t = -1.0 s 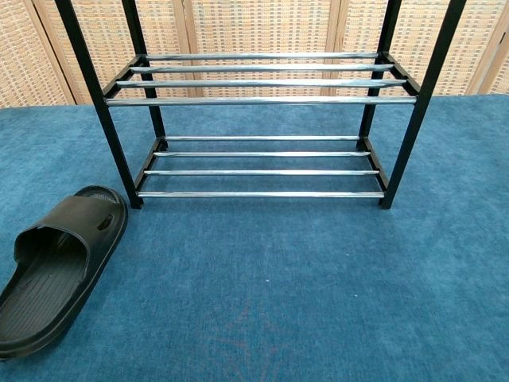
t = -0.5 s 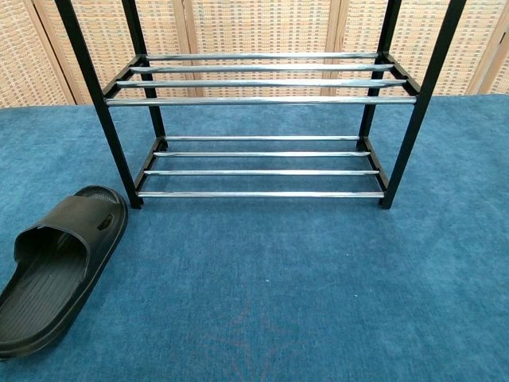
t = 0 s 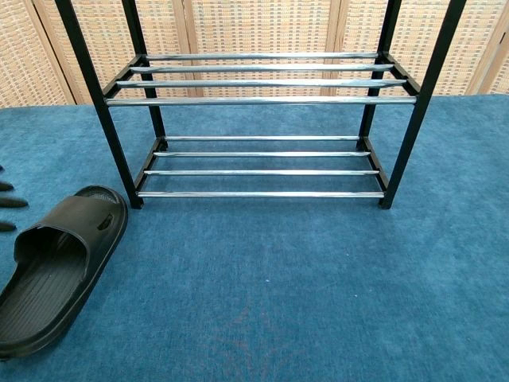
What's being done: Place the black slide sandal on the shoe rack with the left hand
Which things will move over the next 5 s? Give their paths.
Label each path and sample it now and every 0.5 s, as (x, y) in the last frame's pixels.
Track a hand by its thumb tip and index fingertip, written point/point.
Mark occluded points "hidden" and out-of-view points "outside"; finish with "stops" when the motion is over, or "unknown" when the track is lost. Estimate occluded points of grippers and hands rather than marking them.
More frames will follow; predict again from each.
black slide sandal: (57, 269) (57, 269) (60, 264) (61, 265) (59, 265) (72, 259) (86, 283) (127, 280) (180, 232) (199, 195) (206, 178)
black and chrome shoe rack: (261, 99) (261, 99) (261, 99) (261, 99) (261, 99) (268, 98) (278, 97) stops
left robot hand: (0, 251)/(15, 228) (0, 310)/(87, 298) (2, 315)/(109, 310) (3, 306)/(101, 304) (6, 304)/(94, 308) (20, 301)/(91, 309) (21, 356)/(85, 368) (60, 374)/(130, 380) (126, 291)/(189, 311) (154, 238)/(219, 257) (164, 214)/(232, 231)

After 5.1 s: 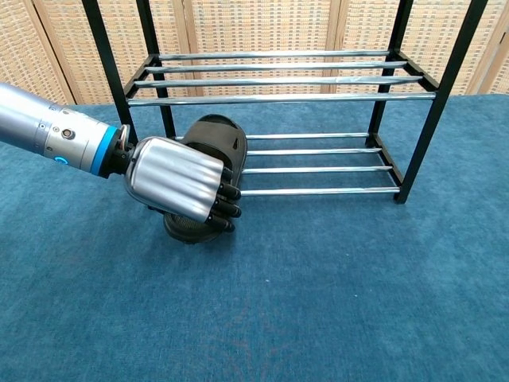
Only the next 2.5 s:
left robot hand: (165, 212)/(233, 228) (162, 204)/(231, 220) (157, 202)/(234, 217) (138, 212)/(223, 232) (62, 216)/(145, 226) (0, 159)/(18, 149)

